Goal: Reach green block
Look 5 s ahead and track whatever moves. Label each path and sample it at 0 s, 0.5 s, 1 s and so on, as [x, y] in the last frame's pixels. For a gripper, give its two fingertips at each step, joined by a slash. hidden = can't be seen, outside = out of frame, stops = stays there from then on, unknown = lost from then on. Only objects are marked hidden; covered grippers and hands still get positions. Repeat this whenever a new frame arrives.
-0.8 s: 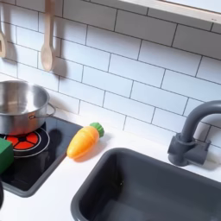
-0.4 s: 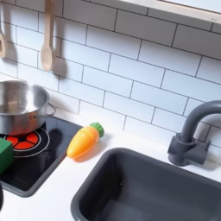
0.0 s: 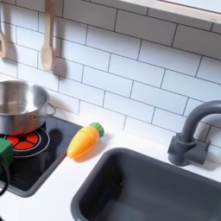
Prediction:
gripper: outside outside outside outside outside/[1, 160] outside/[2, 145] outside/[1, 139] outside/[4, 138] outside/[0, 138] outside outside/[1, 141]

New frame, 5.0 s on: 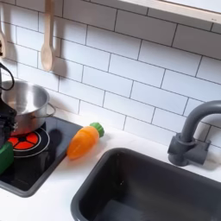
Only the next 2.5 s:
green block: [1, 154] [0, 155] [0, 156] [0, 156] [2, 157] [3, 158]
gripper: outside/[1, 141] outside/[10, 145] outside/[14, 152] outside/[17, 159] outside/[22, 166] outside/[23, 167]

